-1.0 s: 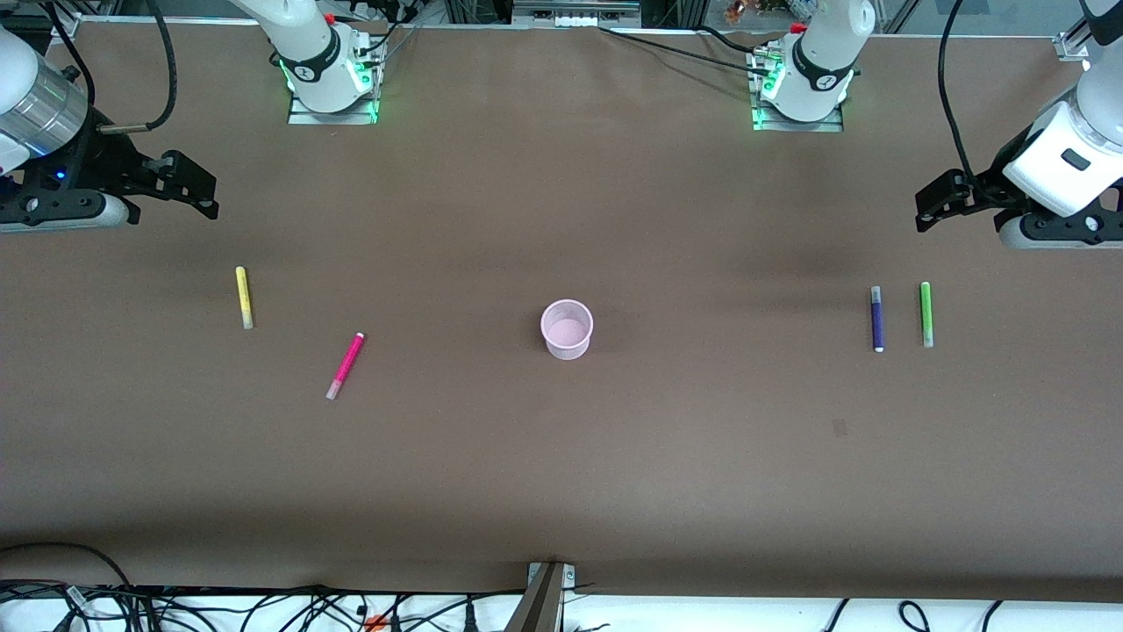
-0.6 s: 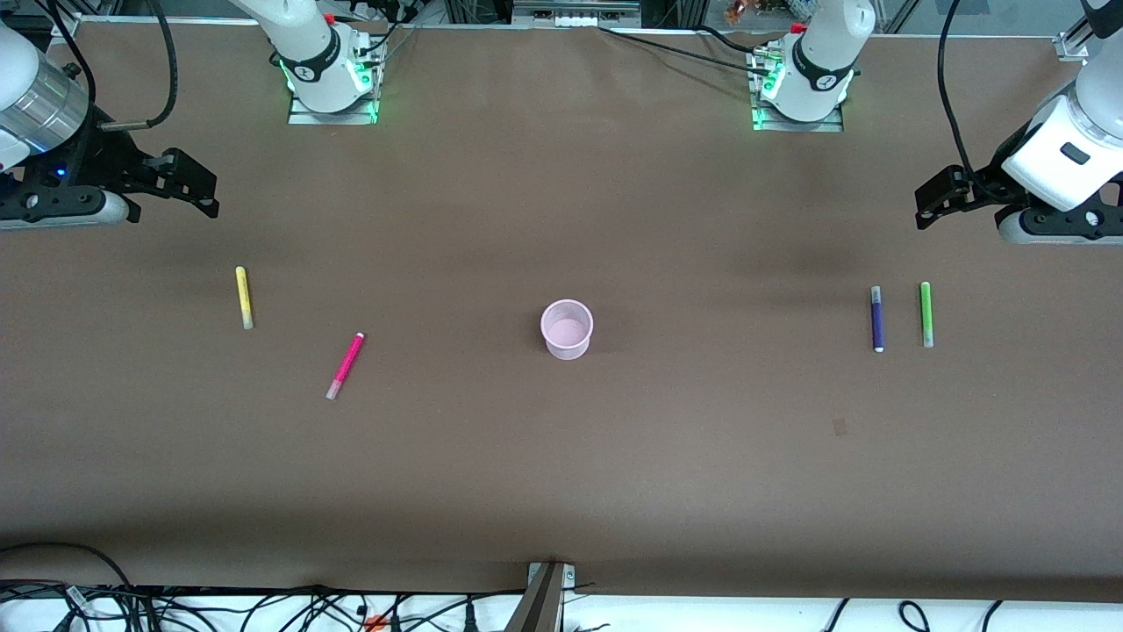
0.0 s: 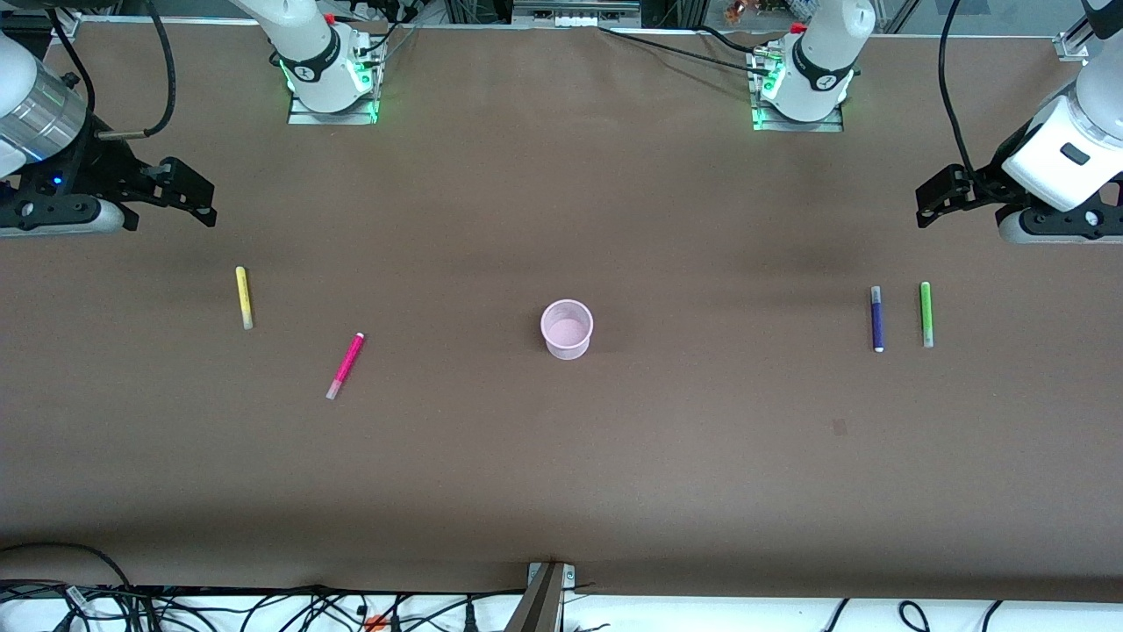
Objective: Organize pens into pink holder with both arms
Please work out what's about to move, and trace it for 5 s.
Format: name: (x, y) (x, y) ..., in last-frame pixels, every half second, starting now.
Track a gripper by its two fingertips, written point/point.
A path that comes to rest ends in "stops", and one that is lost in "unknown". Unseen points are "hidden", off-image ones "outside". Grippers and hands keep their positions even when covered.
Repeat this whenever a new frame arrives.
pink pen: (346, 365) (346, 365) (346, 365) (346, 365) (346, 365) (344, 366) (342, 365) (362, 346) (350, 317) (320, 289) (290, 262)
purple pen: (876, 318) (876, 318) (876, 318) (876, 318) (876, 318) (880, 318) (887, 316) (864, 295) (773, 314) (699, 334) (625, 355)
robot's left gripper: (921, 220)/(993, 221) (913, 217)/(983, 218) (886, 268)/(946, 271) (874, 319)/(925, 327) (848, 334)/(895, 342) (864, 341)/(881, 344) (879, 339)/(888, 341) (856, 321)/(865, 323) (762, 342)/(768, 347) (691, 352)/(693, 363) (606, 358)/(608, 370)
robot's right gripper: (139, 225)/(210, 222) (170, 262)/(237, 260) (205, 274)/(269, 273) (284, 304)/(333, 315) (323, 330)/(361, 344) (343, 335)/(363, 343) (350, 340)/(358, 343) (377, 313)/(384, 317) (351, 283)/(359, 288) (305, 257)/(313, 262) (295, 225)/(303, 231)

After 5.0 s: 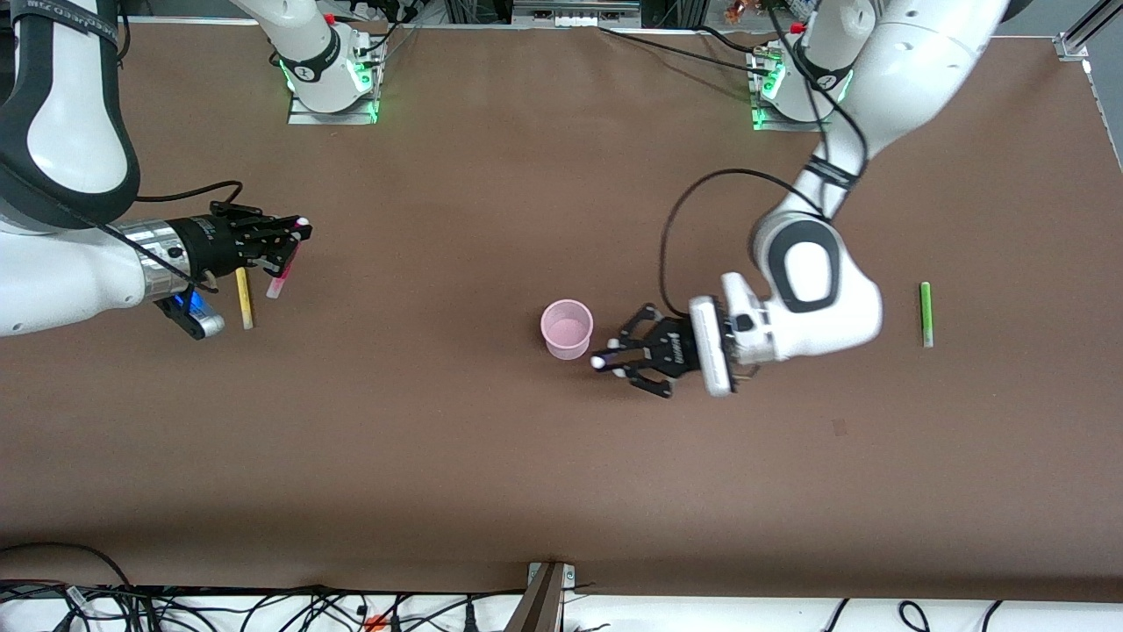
pink pen: (288, 260) (299, 256) (310, 257) (389, 264) (500, 279) (560, 296) (569, 309) (572, 316) stops
purple pen: (619, 356) (571, 327) stops
robot's left gripper: (596, 356)/(598, 368) (544, 314)/(546, 325) (550, 301)/(558, 336) (587, 290)/(604, 342) (680, 299)/(690, 352) (771, 287)/(789, 334) (824, 307)/(866, 343) (916, 310)/(983, 343) (965, 281)/(1044, 292) (972, 245)/(1049, 250) (963, 245)/(1041, 250)
robot's right gripper: (299, 224)/(307, 231) (312, 221)/(320, 228) (314, 221)/(322, 229) (403, 234)/(409, 243) (523, 252)/(528, 262) (585, 267)/(589, 277) (592, 284)/(595, 294) (591, 286)/(595, 296) (564, 285)/(582, 324) (478, 288)/(516, 318) (307, 230)/(361, 235)

